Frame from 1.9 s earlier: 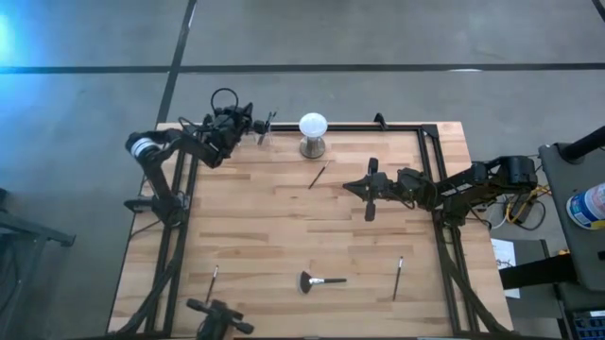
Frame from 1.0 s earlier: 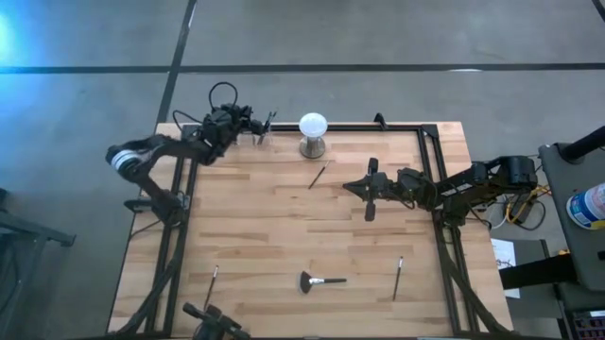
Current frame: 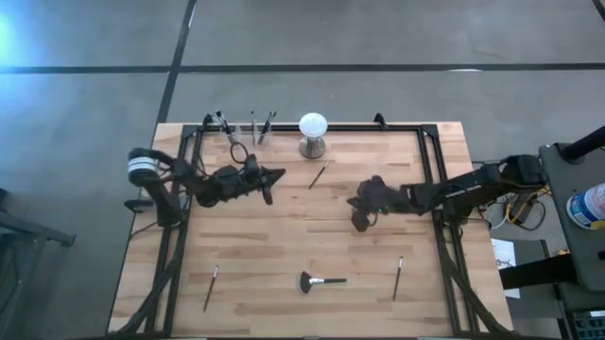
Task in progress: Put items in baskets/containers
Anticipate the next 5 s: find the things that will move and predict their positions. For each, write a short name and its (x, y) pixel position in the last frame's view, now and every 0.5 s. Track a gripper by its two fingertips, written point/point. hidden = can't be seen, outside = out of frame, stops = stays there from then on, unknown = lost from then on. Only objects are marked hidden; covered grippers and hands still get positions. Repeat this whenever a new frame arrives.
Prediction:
slim gray-handled makeup brush: (398, 279) (398, 279) (398, 279) hidden hidden hidden (347, 211) (333, 193) (330, 188) (327, 181) (323, 174)
robot's left gripper: (286, 171)/(286, 171) (294, 172)/(294, 172) (294, 173)/(294, 173) (294, 173)/(294, 173) (294, 173)/(294, 173) (292, 173)/(292, 173) (302, 184)/(302, 184) (323, 185)/(323, 191) (330, 181)/(330, 188) (335, 184)/(335, 185) (334, 176)/(334, 177)
robot's right gripper: (346, 201)/(346, 201) (382, 241)/(382, 241) (402, 260)/(405, 260) (399, 262)/(403, 262) (395, 259)/(396, 259) (377, 235)/(377, 234) (342, 202)/(342, 202) (331, 182)/(331, 181) (330, 181)/(330, 181) (330, 180)/(330, 179) (330, 178)/(332, 172)

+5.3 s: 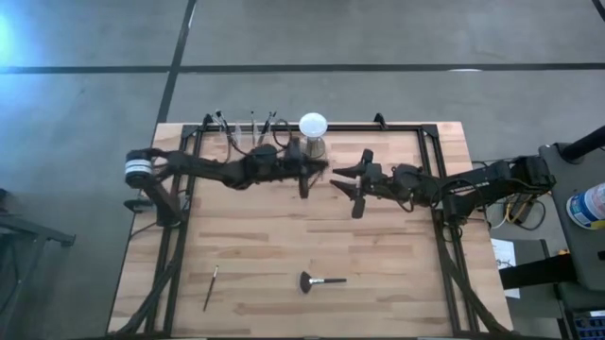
slim gray-handled makeup brush: (321, 170) (275, 132) (247, 116) (243, 119) (246, 125) (249, 129) stops
robot's left gripper: (328, 163)/(328, 163) (277, 120)/(278, 121) (244, 109)/(244, 109) (247, 116)/(248, 116) (246, 119)/(249, 120) (247, 113)/(248, 113) (251, 131)/(251, 131) (253, 172)/(253, 172) (241, 228)/(241, 228) (225, 268)/(226, 268) (213, 270)/(220, 271)
robot's right gripper: (330, 181)/(332, 172) (333, 184)/(334, 181) (334, 183)/(334, 182) (334, 183)/(334, 182) (334, 183)/(334, 183) (335, 184)/(335, 183) (336, 186)/(336, 186) (339, 187)/(339, 187) stops

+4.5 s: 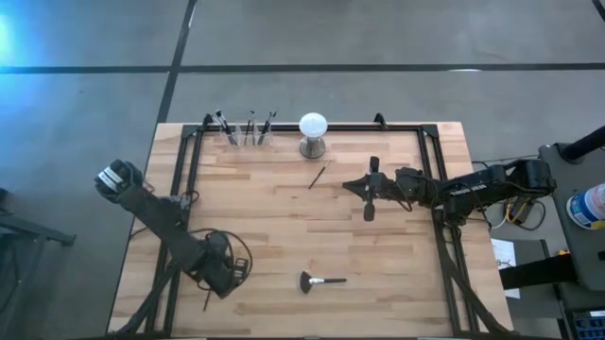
slim black and silver makeup brush: (211, 288) (211, 287) (212, 285) (213, 284) hidden (250, 154) (246, 124) (245, 120) (245, 126) (246, 131) (246, 132)
robot's left gripper: (225, 268)/(226, 268) (213, 270)/(220, 271) (216, 269)/(218, 269) (221, 262)/(221, 262) (249, 217)/(249, 217) (255, 153)/(255, 153) (248, 98)/(248, 98) (251, 107)/(251, 107) (247, 118)/(247, 118) (247, 117)/(249, 118) (261, 133)/(261, 134)

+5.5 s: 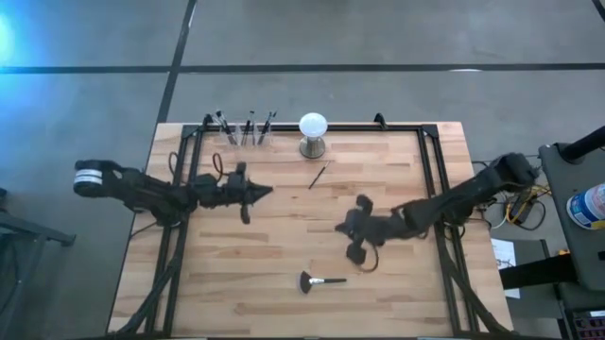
fan makeup brush: (319, 281) (319, 281) (319, 280) (316, 271) (307, 242) (297, 194) (293, 181) (293, 180) (289, 168) (276, 137) (265, 113)
robot's left gripper: (273, 188)/(273, 188) (274, 200)/(274, 200) (274, 201)/(274, 201) (273, 199)/(273, 199) (261, 192)/(261, 192) (271, 184)/(271, 188) (292, 181)/(291, 190) (296, 173)/(296, 182) (300, 173)/(300, 178) (284, 131)/(286, 134) (265, 103)/(267, 104)
robot's right gripper: (336, 228)/(336, 227) (336, 277)/(337, 275) (338, 286)/(339, 279) (337, 281)/(338, 280) (320, 251)/(320, 249) (305, 205)/(306, 204) (301, 197)/(301, 195) (301, 196)/(301, 195) (301, 196)/(301, 194) (307, 198)/(308, 191) (312, 194)/(312, 194)

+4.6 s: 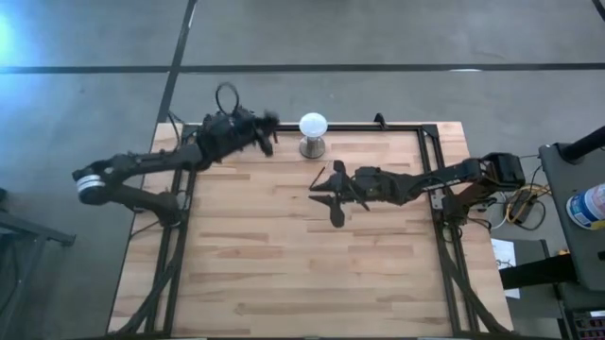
fan makeup brush: (271, 126) (264, 110) (265, 116) (265, 119) stops
robot's left gripper: (278, 120)/(280, 122) (266, 103)/(268, 105) (267, 109)/(269, 111) (265, 113)/(270, 116) (262, 110)/(268, 114) (265, 124)/(267, 126) (270, 148)/(270, 148) (272, 147)/(272, 147) (273, 154)/(273, 154) (273, 164)/(273, 164) (272, 161)/(272, 161)
robot's right gripper: (309, 196)/(310, 191) (312, 193)/(312, 193) (312, 194)/(312, 194) (312, 194)/(312, 194) (312, 194)/(312, 194) (316, 191)/(316, 191) (323, 180)/(323, 180) (330, 174)/(330, 174) (339, 174)/(344, 172) (343, 171)/(351, 170) (330, 166)/(339, 165)

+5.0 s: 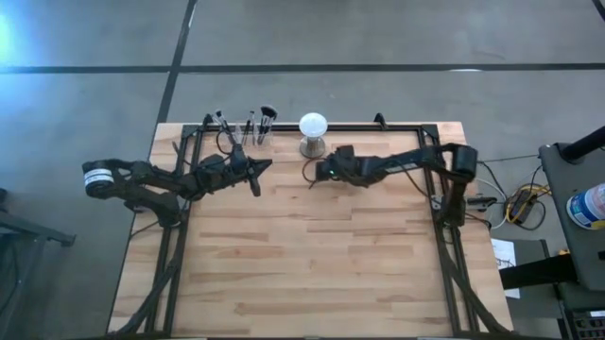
thin black liner brush: (319, 176) (319, 176) (332, 178) (337, 186) (340, 185) (333, 182) (321, 184) (320, 181) (320, 180) (319, 179) (313, 168)
robot's left gripper: (272, 161)/(272, 161) (272, 162)/(272, 162) (272, 163)/(272, 163) (272, 163)/(272, 163) (276, 178)/(276, 179) (290, 181)/(290, 187) (310, 178)/(310, 184) (315, 171)/(316, 178) (318, 169)/(319, 176) (325, 171)/(325, 176) (316, 161)/(316, 162)
robot's right gripper: (330, 166)/(339, 165) (323, 165)/(332, 163) (326, 168)/(327, 167) (326, 174)/(326, 174) (332, 178)/(332, 178) (326, 170)/(326, 170) (317, 171)/(317, 171) (317, 170)/(317, 170) (318, 169)/(318, 169) (319, 169)/(319, 168) (319, 166)/(319, 164)

